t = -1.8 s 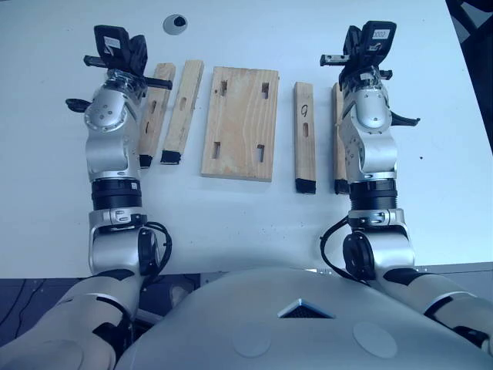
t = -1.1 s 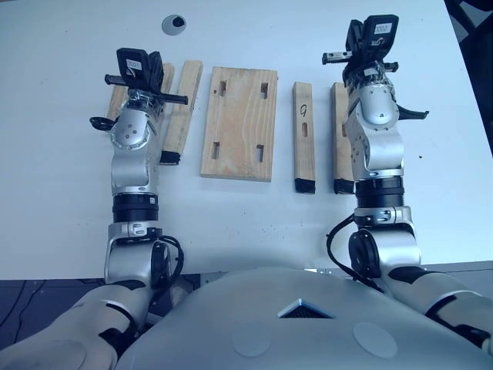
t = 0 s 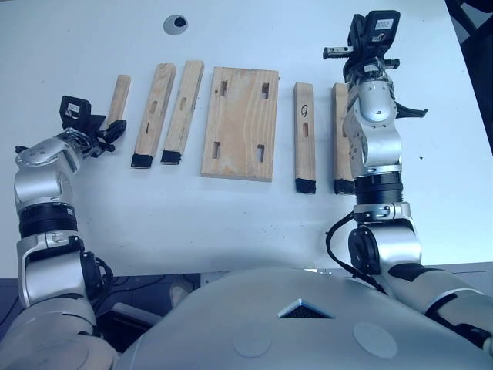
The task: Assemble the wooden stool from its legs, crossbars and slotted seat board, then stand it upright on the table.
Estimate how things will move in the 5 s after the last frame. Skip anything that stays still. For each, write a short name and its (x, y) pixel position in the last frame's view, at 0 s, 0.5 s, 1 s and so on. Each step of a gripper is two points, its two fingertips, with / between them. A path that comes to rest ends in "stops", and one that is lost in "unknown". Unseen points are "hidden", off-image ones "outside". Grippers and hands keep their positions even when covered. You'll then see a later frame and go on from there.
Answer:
plain wooden crossbar: (118, 104) (172, 71) (227, 39) (260, 21) (261, 26) (319, 52) (367, 77) (381, 91) (373, 101) (372, 103) (369, 104)
left gripper: (105, 116)/(126, 122) (155, 86)/(173, 95) (205, 55)/(221, 68) (234, 38)/(249, 56) (232, 44)/(247, 65) (138, 14)/(161, 30) (72, 36)/(84, 35) (82, 49)/(92, 49) (94, 51)/(104, 51) (101, 52)/(110, 51) (105, 51)/(114, 51)
right gripper: (356, 14)/(362, 15) (328, 9)/(335, 9) (300, 3)/(309, 4) (284, 0)/(294, 0) (287, 0)/(296, 0) (332, 23)/(340, 20) (379, 49)/(387, 45) (395, 62)/(403, 59) (386, 75)/(393, 72) stops

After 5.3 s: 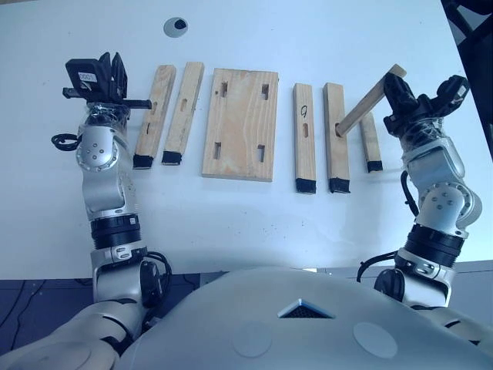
wooden leg marked 9: (305, 137) (305, 137) (305, 137) (305, 137) (305, 137) (305, 137) (305, 137) (304, 138) (301, 140) (297, 142) (296, 154)
wooden leg with black tip: (337, 137) (340, 132) (343, 127) (344, 125) (344, 125) (344, 125) (344, 125) (342, 122) (337, 115) (332, 107) (335, 120)
plain wooden crossbar: (371, 101) (366, 70) (361, 39) (346, 31) (356, 26) (396, 29) (383, 82) (369, 86) (355, 82) (341, 79) (339, 97)
left gripper: (108, 52)/(117, 52) (199, 49)/(207, 51) (291, 45)/(297, 49) (321, 42)/(326, 47) (334, 68)/(340, 73) (228, 72)/(233, 75) (152, 61)/(157, 62) (153, 62)/(159, 63) (157, 66)/(162, 67) (160, 70)/(166, 70) (165, 73)/(171, 73)
right gripper: (385, 75)/(394, 73) (379, 44)/(388, 43) (374, 12)/(383, 12) (355, 0)/(364, 0) (363, 0)/(372, 0) (417, 14)/(424, 13) (397, 60)/(405, 56) (381, 66)/(390, 61) (362, 68)/(373, 59) (344, 69)/(357, 57) (336, 93)/(350, 79)

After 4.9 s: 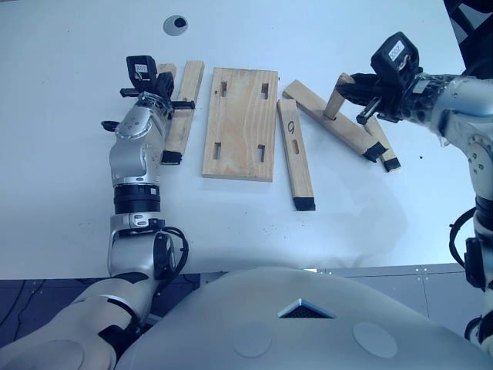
wooden leg with black tip: (334, 120) (337, 120) (337, 120) (336, 120) (334, 91) (334, 45) hidden hidden hidden (176, 35) (159, 93)
plain wooden crossbar: (338, 96) (340, 101) (344, 96) (346, 93) (348, 59) (345, 9) hidden hidden hidden (185, 3) (220, 88)
left gripper: (166, 72)/(171, 72) (163, 74)/(169, 74) (164, 77)/(169, 77) (163, 74)/(169, 74) (162, 58)/(168, 58) (160, 32)/(166, 30) outside outside outside outside (154, 49)/(164, 72)
right gripper: (336, 89)/(350, 75) (337, 109)/(351, 97) (351, 131)/(372, 105) (344, 146)/(362, 125) (346, 117)/(363, 101) (347, 57)/(364, 45) (330, 16)/(346, 13) (322, 12)/(337, 8) (318, 31)/(334, 20) (354, 5)/(367, 0) outside

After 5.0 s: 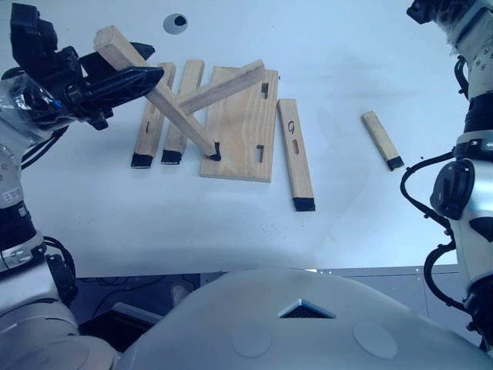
slotted wooden seat board: (240, 124) (237, 126) (237, 126) (244, 117) (248, 109) stops
wooden leg marked 1: (153, 116) (153, 116) (153, 116) (153, 116) (153, 116) (153, 116) (153, 115) (153, 115) hidden hidden (256, 3)
wooden leg with black tip: (159, 93) (157, 96) (159, 96) (179, 97) (192, 99) stops
plain wooden crossbar: (220, 88) (223, 97) (224, 111) (240, 108) (251, 104) stops
left gripper: (154, 49)/(164, 72) (160, 62)/(166, 92) (167, 73)/(164, 103) (186, 77)/(185, 106) (188, 81)/(191, 114) (158, 99)/(169, 125) (139, 128)/(161, 135) (136, 139)/(160, 147) outside outside (243, 9)/(267, 29)
right gripper: outside outside (364, 5)/(370, 0) (358, 14)/(364, 11) (355, 23)/(361, 21) (357, 29)/(363, 26) (361, 34)/(368, 32) (365, 35)/(371, 34) outside outside outside

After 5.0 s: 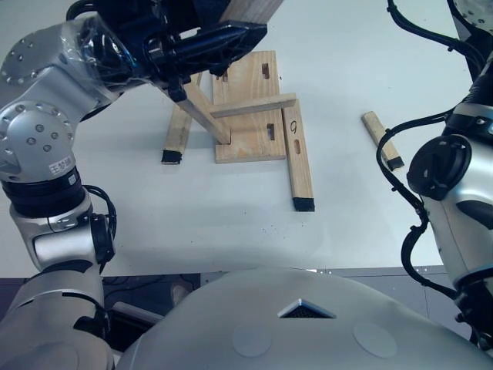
slotted wooden seat board: (247, 107) (247, 107) (247, 107) (247, 107) (243, 105) (227, 99) (228, 99) (229, 99) (229, 100) (230, 97) (231, 91)
wooden leg marked 1: (256, 3) hidden hidden (321, 67) (314, 72) (293, 71) (288, 72) (280, 73) (274, 76) (270, 78) (269, 72)
wooden leg with black tip: (193, 99) (193, 99) (193, 99) (193, 99) (185, 97) (157, 86) (159, 87) (159, 87) (162, 88) (162, 78) (161, 66)
plain wooden crossbar: (253, 105) (253, 105) (253, 105) (253, 105) (246, 103) (218, 93) (220, 94) (220, 94) (221, 93) (220, 89) (218, 82)
right gripper: outside outside outside (336, 28)/(340, 8) (328, 38)/(331, 17) (305, 56)/(308, 29) (293, 60)/(295, 31) (278, 68)/(279, 36) (269, 76)/(269, 43) (253, 93)/(252, 56) (241, 99)/(240, 59)

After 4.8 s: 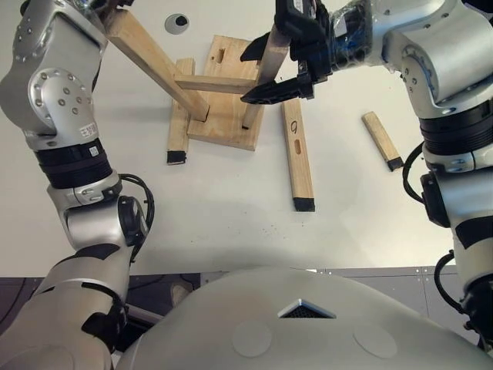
slotted wooden seat board: (230, 92) (234, 89) (236, 90) (236, 91) (264, 108) (271, 112) (271, 112) (271, 112) (271, 112) (273, 112) (269, 121)
wooden leg marked 1: (267, 76) (273, 68) (277, 79) (277, 79) (238, 101) (229, 106) (229, 106) (229, 106) (229, 106) (229, 107) (259, 62)
wooden leg marked 9: (296, 154) (296, 154) (296, 154) (296, 154) (317, 173) (322, 177) (337, 165) (355, 150) (364, 138) stops
wooden leg with black tip: (159, 68) (164, 64) (166, 66) (166, 68) (197, 41) (205, 35) (205, 35) (205, 35) (205, 35) (206, 35) (203, 38)
plain wooden crossbar: (216, 84) (221, 79) (223, 86) (223, 87) (218, 69) (217, 65) (217, 65) (217, 65) (217, 65) (219, 65) (233, 48)
wooden crossbar with black tip: (383, 141) (383, 141) (383, 141) (383, 141) (383, 141) (383, 141) (389, 139) (397, 137) stops
left gripper: outside outside outside (116, 62)/(122, 66) (170, 44)/(175, 48) (142, 34)/(147, 37) (141, 36)/(146, 39) (156, 54)/(161, 58) (195, 127)/(199, 131) (230, 158)/(234, 162) (223, 129)/(228, 132)
right gripper: (241, 99)/(240, 59) outside outside (333, 42)/(340, 37) (261, 77)/(265, 73) (271, 154)/(274, 150) (307, 173)/(309, 169) (334, 147)/(337, 143) (321, 65)/(324, 60) (303, 117)/(306, 114) (276, 145)/(276, 140)

